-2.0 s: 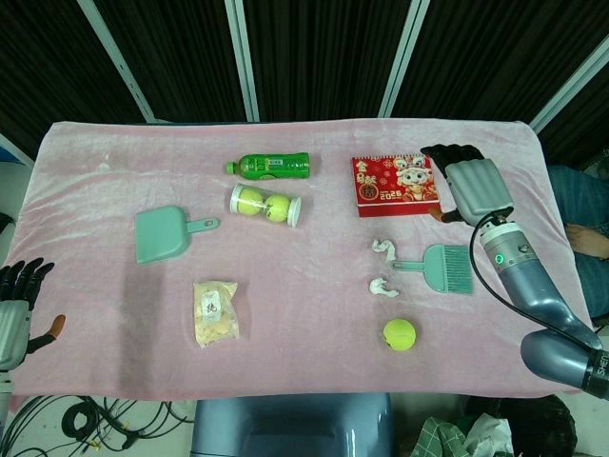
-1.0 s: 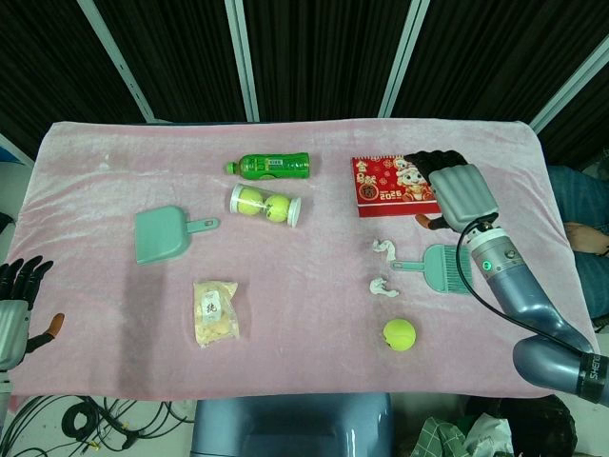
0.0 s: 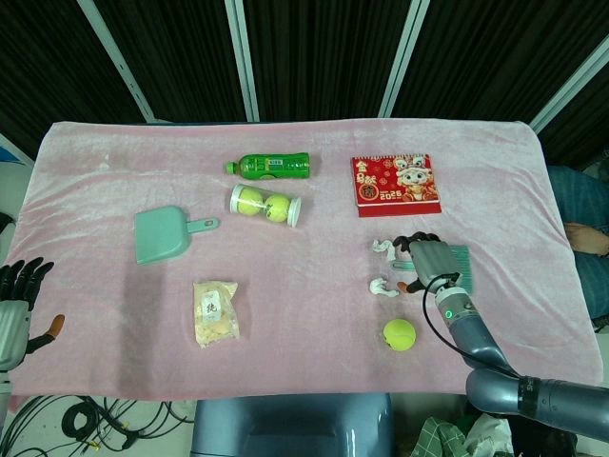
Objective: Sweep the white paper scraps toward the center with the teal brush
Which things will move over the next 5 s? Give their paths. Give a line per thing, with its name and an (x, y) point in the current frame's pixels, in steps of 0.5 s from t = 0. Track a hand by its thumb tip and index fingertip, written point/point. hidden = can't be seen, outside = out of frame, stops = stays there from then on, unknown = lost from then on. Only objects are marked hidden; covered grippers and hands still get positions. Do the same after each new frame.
teal brush: (441, 268) (441, 268) (441, 268) (441, 268) (439, 268) (427, 270) (405, 280) (379, 285) (354, 278) (362, 248) (416, 239)
white paper scrap: (383, 288) (383, 288) (383, 288) (383, 288) (383, 288) (383, 288) (383, 288) hidden hidden (346, 290) (350, 290)
right robot hand: (398, 283)/(393, 245) (399, 273)/(400, 247) (406, 273)/(406, 252) (406, 271)/(406, 256) (405, 269)/(406, 258) (397, 269)/(396, 258) (381, 278)/(380, 267) (358, 280)/(358, 268) (335, 272)/(336, 260) (347, 241)/(348, 229) (394, 234)/(395, 222)

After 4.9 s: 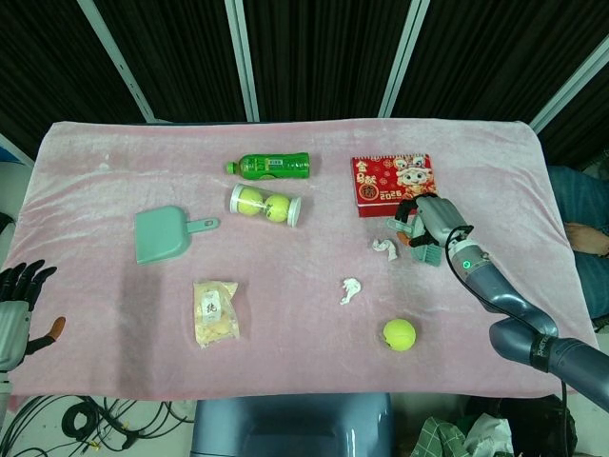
teal brush: (420, 237) (402, 247) (376, 255) (341, 277) (367, 259) (364, 280) (329, 278) (324, 265) (386, 252) (414, 253) (421, 259)
white paper scrap: (385, 248) (385, 248) hidden (346, 267) (344, 267) (344, 267) (328, 265) (318, 264) stops
white paper scrap: (350, 290) (350, 290) (350, 290) (350, 290) (350, 290) (350, 290) (338, 288) (331, 287) stops
right robot hand: (398, 232)/(398, 220) (380, 242)/(380, 231) (354, 252)/(354, 241) (324, 277)/(321, 265) (348, 260)/(345, 248) (342, 277)/(339, 266) (318, 266)/(316, 259) (318, 252)/(316, 243) (368, 249)/(365, 237) (390, 255)/(388, 244) (395, 266)/(390, 249)

